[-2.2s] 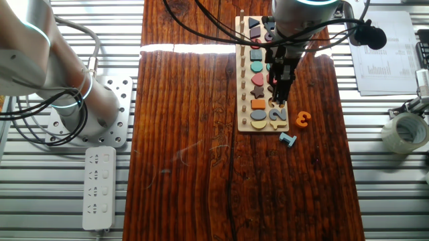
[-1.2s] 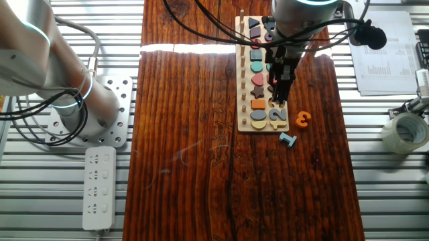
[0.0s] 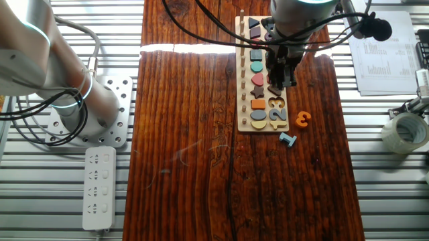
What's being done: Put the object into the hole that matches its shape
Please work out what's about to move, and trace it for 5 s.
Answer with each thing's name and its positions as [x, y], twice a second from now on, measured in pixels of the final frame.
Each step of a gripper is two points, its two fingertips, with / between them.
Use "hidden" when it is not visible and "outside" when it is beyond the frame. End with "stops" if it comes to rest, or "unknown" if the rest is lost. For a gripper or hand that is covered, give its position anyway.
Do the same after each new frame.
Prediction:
gripper: [271, 77]/[275, 92] [273, 85]/[273, 85] [274, 84]/[274, 84] [286, 87]/[286, 87] [305, 94]/[305, 94] [311, 97]/[311, 97] [303, 105]/[310, 103] [297, 113]/[310, 106] [293, 119]/[308, 108] [298, 116]/[308, 109] [298, 118]/[307, 109]

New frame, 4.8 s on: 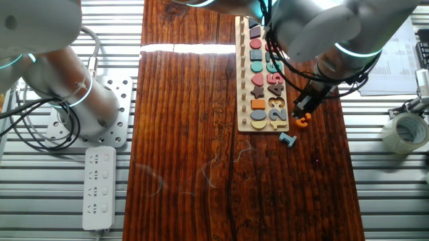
gripper: [298, 117]/[308, 109] [298, 118]/[307, 109] [297, 120]/[309, 106] [301, 120]/[309, 110] [300, 122]/[307, 112] [298, 126]/[307, 111] stops

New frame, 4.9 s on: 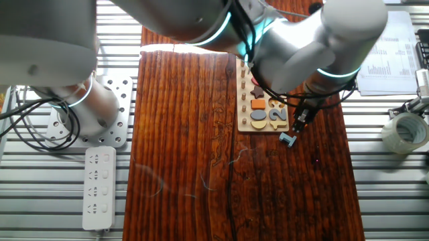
gripper: [298, 129]/[306, 113] [300, 129]/[308, 113] [300, 129]/[307, 112] [300, 127]/[305, 115] [301, 124]/[307, 113] [297, 114]/[306, 105] [285, 106]/[296, 98] [276, 103]/[288, 97] [272, 103]/[285, 97] stops

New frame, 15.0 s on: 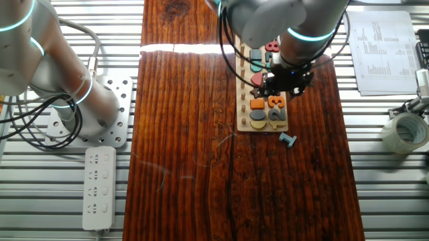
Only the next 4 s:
gripper: [267, 102]/[287, 101] [270, 96]/[291, 96] [278, 100]/[294, 100] [291, 102]/[298, 103] [290, 107]/[294, 107] [291, 108]/[291, 108] [291, 109]/[291, 109] [288, 112]/[288, 112] [275, 121]/[275, 121]

